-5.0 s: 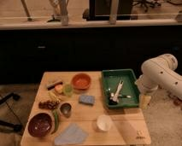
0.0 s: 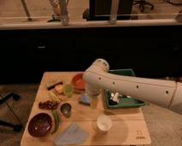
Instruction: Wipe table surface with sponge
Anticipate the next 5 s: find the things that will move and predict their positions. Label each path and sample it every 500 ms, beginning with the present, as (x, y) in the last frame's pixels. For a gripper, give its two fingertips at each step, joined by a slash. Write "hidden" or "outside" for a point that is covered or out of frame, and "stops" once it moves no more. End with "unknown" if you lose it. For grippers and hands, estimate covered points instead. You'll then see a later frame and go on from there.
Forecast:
robot's right gripper: (93, 107)/(86, 88) (90, 107)/(84, 89) (88, 109)/(82, 91) (87, 109)/(82, 92) (87, 109)/(83, 94) (88, 109)/(86, 91) (87, 108)/(87, 91) (86, 107)/(87, 91) (87, 107)/(88, 91) (87, 106)/(89, 94) (88, 101)/(88, 99)

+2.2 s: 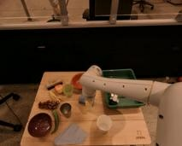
blue sponge: (87, 100) (87, 100) (87, 100) (87, 100) (87, 100) (86, 100) (87, 101) (87, 102) (88, 103) (88, 103) (89, 104)
robot's right gripper: (87, 110)/(83, 92) (88, 108)/(87, 91) (87, 108)/(87, 91) (86, 107)/(88, 91) (87, 107)/(89, 91) (88, 104)/(88, 96) (88, 100)/(88, 99) (88, 100)/(88, 99) (88, 100)/(88, 99) (90, 102)/(90, 101) (92, 103)/(92, 102)

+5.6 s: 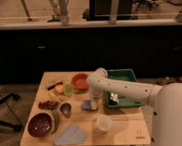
blue sponge: (90, 105) (88, 106) (87, 107) (86, 109) (89, 108) (90, 105) (88, 105) (88, 107) (88, 109) (87, 107) (86, 104)
robot's right gripper: (92, 104)/(92, 103) (90, 104)/(90, 103) (89, 104)/(89, 103) (88, 106)/(87, 105) (92, 107)/(92, 106) (93, 104)/(92, 103) (88, 102)/(87, 101) (85, 108)/(85, 107) (89, 108)/(89, 107) (93, 104)/(93, 103) (90, 100)/(90, 99)

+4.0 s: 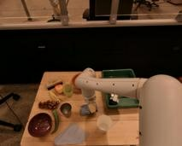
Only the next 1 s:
blue sponge: (88, 109) (87, 107) (86, 104)
robot's right gripper: (89, 108)/(89, 107) (93, 104)/(93, 103) (90, 100)/(90, 99)

